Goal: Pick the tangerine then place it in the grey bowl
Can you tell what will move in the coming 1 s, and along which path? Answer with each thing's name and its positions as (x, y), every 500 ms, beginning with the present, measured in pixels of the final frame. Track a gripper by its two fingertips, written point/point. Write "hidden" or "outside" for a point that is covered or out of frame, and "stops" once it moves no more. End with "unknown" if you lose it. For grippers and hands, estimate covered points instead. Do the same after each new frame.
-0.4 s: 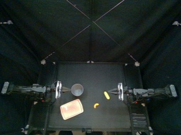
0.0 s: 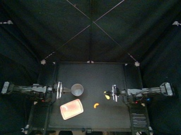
right gripper: (103, 94)/(103, 93) (98, 99)/(97, 94) (97, 104)/(95, 98)

